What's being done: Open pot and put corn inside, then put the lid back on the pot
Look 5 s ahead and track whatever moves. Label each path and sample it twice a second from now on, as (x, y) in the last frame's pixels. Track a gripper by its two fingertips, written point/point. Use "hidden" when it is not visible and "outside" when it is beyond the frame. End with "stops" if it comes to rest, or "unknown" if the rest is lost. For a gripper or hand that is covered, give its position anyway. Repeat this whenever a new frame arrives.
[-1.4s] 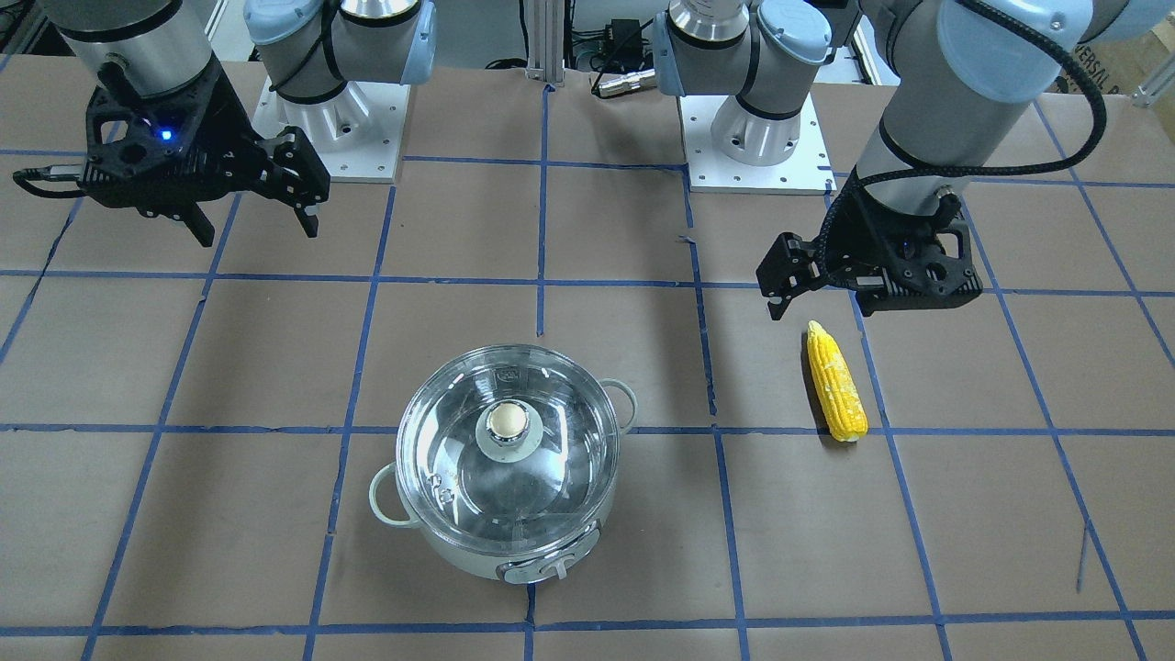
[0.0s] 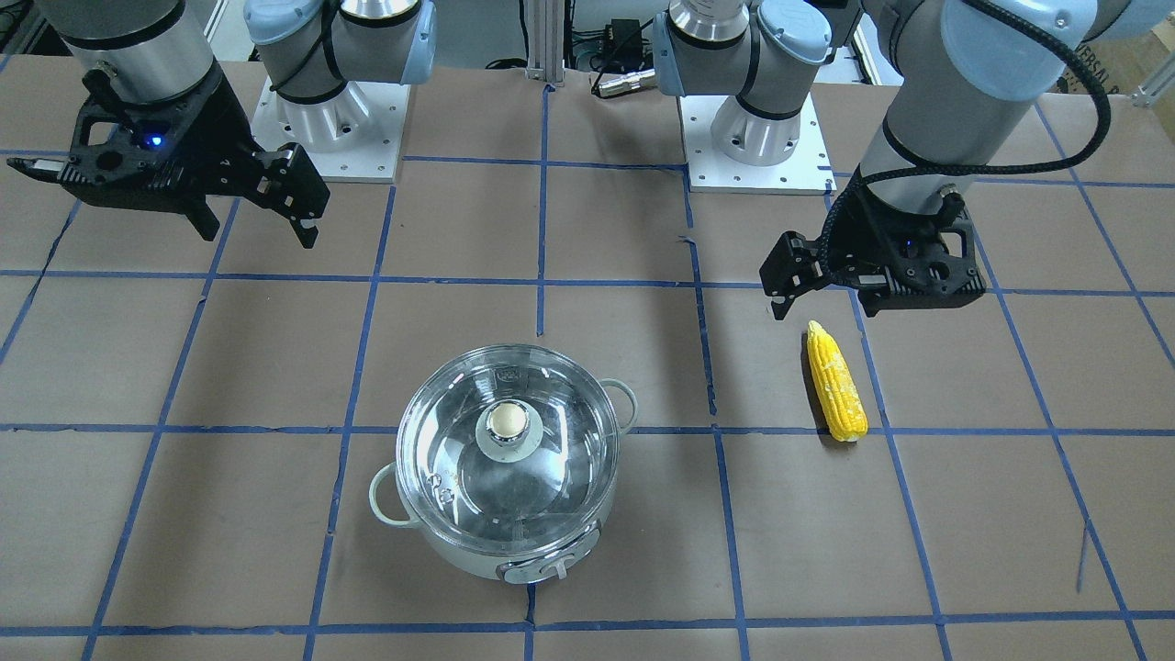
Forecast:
robot's left gripper: (861, 311)/(779, 314) (864, 313)/(782, 314) (929, 329)/(849, 326) (916, 359)/(842, 354) (877, 397)/(810, 394) (868, 400)/(804, 397) (874, 399)/(812, 396) (867, 398)/(806, 394) (865, 406)/(807, 403) (845, 412)/(818, 410) (850, 414)/(834, 413)
robot's right gripper: (313, 247)/(223, 240) (315, 250)/(225, 243) (318, 253)/(229, 246) (324, 269)/(235, 263) (418, 319)/(323, 325) (529, 394)/(447, 418) (543, 407)/(469, 434) (547, 396)/(479, 422) (536, 401)/(491, 421) (533, 405)/(495, 421) (550, 405)/(478, 436)

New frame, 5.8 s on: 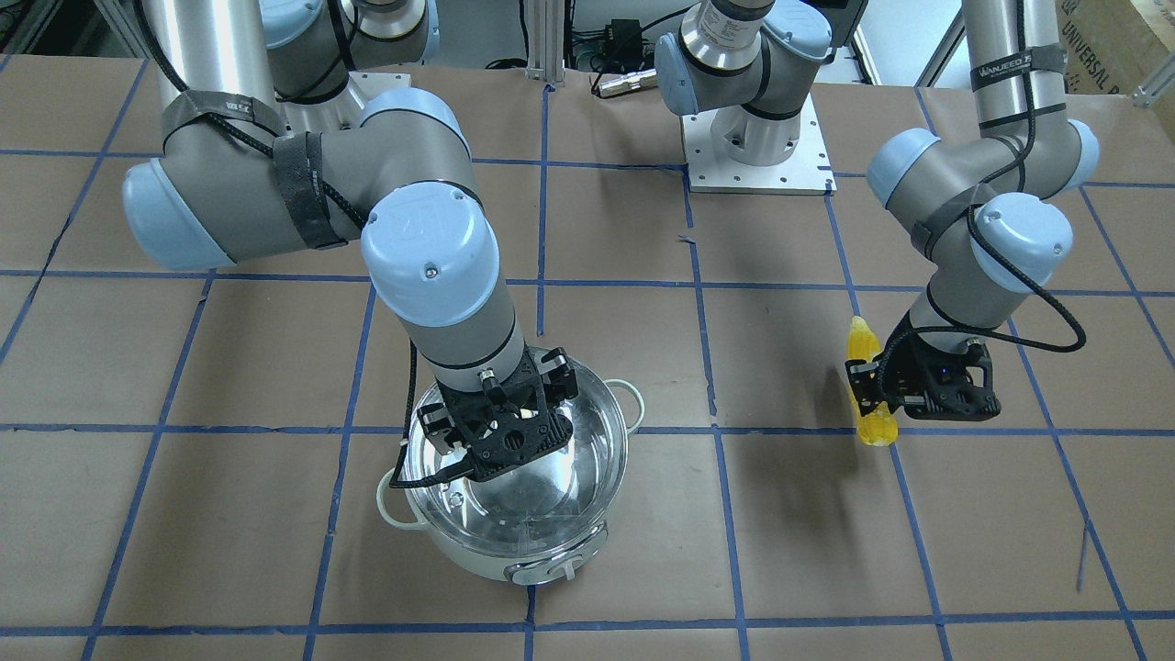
glass pot lid: (514, 448) (500, 449) (400, 457) (299, 464) (210, 461) (156, 426) (102, 391) (97, 395) (95, 400) (104, 408) (240, 433)
yellow corn cob: (870, 382) (892, 360) (859, 344) (826, 328) (765, 331) (623, 391) (480, 451) (491, 460) (510, 466) (527, 472) (525, 472)
robot's left gripper: (883, 410)/(866, 410) (925, 369)/(905, 369) (942, 349)/(921, 348) (914, 351)/(895, 351) (773, 350)/(753, 352) (603, 396)/(580, 400) (500, 492)/(476, 497) (528, 478)/(506, 483) (555, 471)/(519, 479) (636, 444)/(553, 458) (858, 364)/(772, 361)
robot's right gripper: (550, 417)/(483, 446) (537, 426)/(495, 445) (536, 429)/(494, 448) (448, 446)/(396, 465) (195, 423)/(136, 435) (119, 371)/(61, 380) (113, 371)/(54, 380) (110, 376)/(51, 385) (111, 378)/(51, 387) (112, 386)/(53, 395) (244, 418)/(185, 429)

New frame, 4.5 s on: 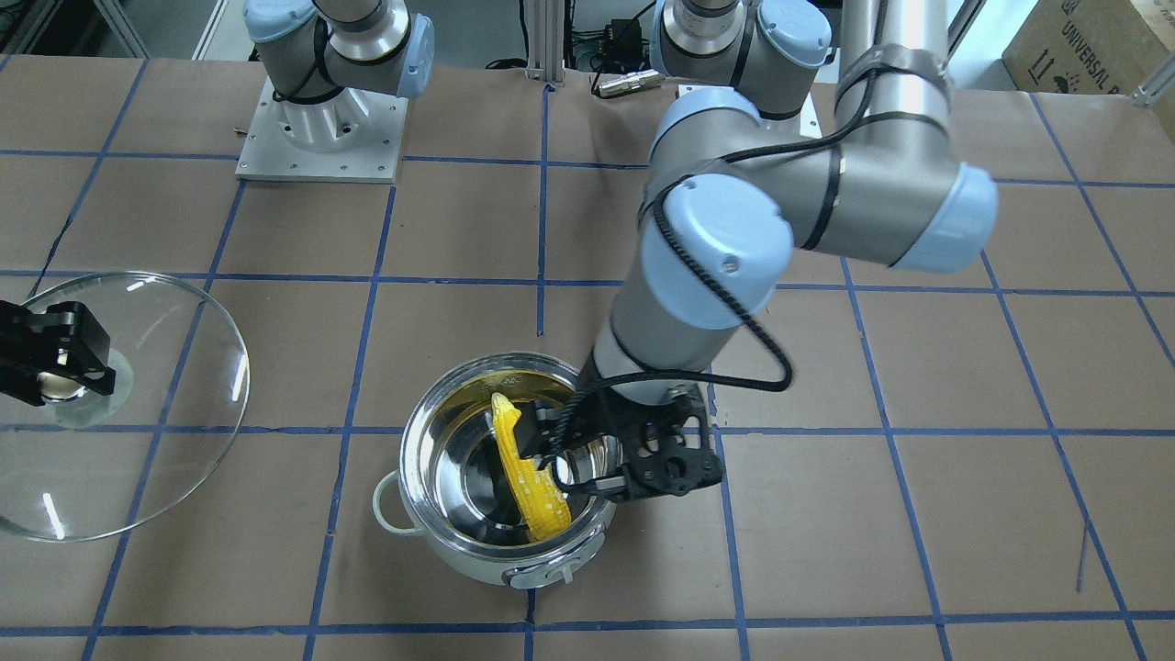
glass pot lid: (94, 406) (230, 431) (359, 451) (459, 455) (476, 453) (493, 450) (498, 449) (501, 449) stops
robot's left gripper: (624, 448)/(541, 463) (840, 370)/(754, 369) (980, 319)/(892, 311) (966, 300)/(883, 293) (936, 295)/(857, 292) (893, 295)/(816, 300) (872, 296)/(795, 304) (865, 301)/(789, 307) (871, 315)/(794, 320) (869, 316)/(791, 321) (863, 312)/(785, 315)
robot's right gripper: (111, 385)/(51, 394) (229, 415)/(170, 426) (388, 430)/(334, 439) (491, 433)/(441, 442) (511, 435)/(464, 444) (524, 431)/(479, 440) (532, 425)/(487, 435) (534, 427)/(489, 437) (535, 430)/(490, 440) (535, 431)/(491, 441) (548, 426)/(480, 442)

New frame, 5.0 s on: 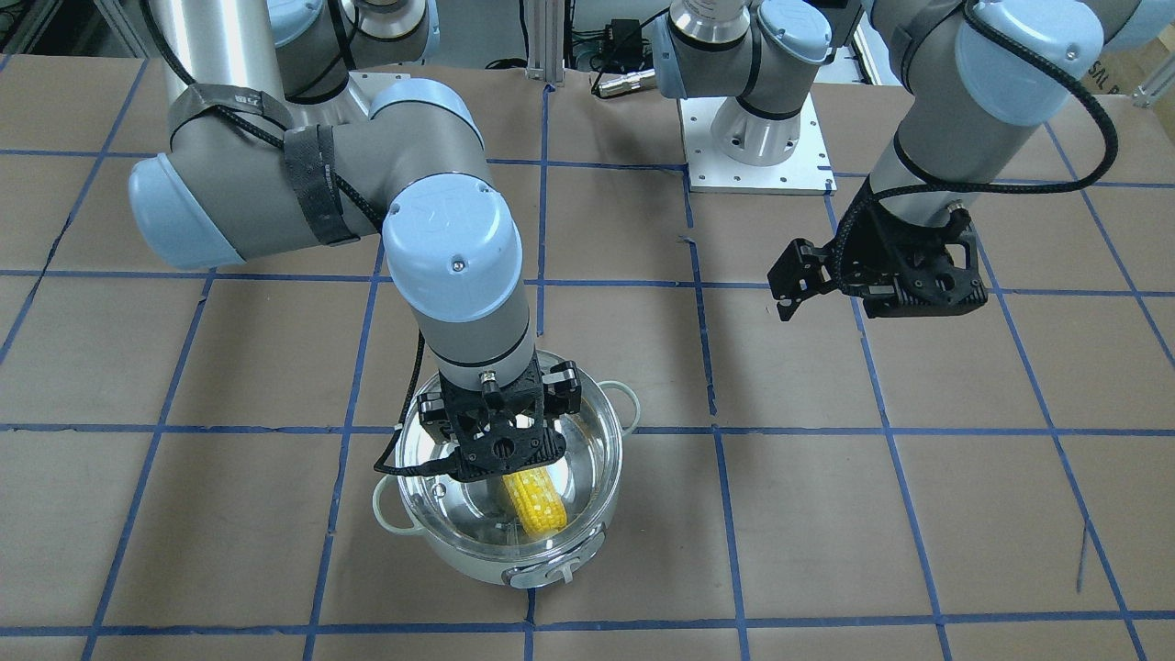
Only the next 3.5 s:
robot's left gripper: (863, 311)/(784, 314) (855, 282)/(777, 283) (844, 281)/(770, 280) (850, 295)/(774, 294) (852, 297)/(776, 295) (856, 305)/(779, 304) (869, 309)/(790, 310) (875, 295)/(797, 301)
robot's right gripper: (548, 426)/(479, 442) (535, 434)/(463, 450) (448, 459)/(362, 474) (336, 427)/(229, 439) (314, 341)/(208, 353) (330, 266)/(231, 276) (341, 240)/(247, 250) (343, 240)/(250, 250)

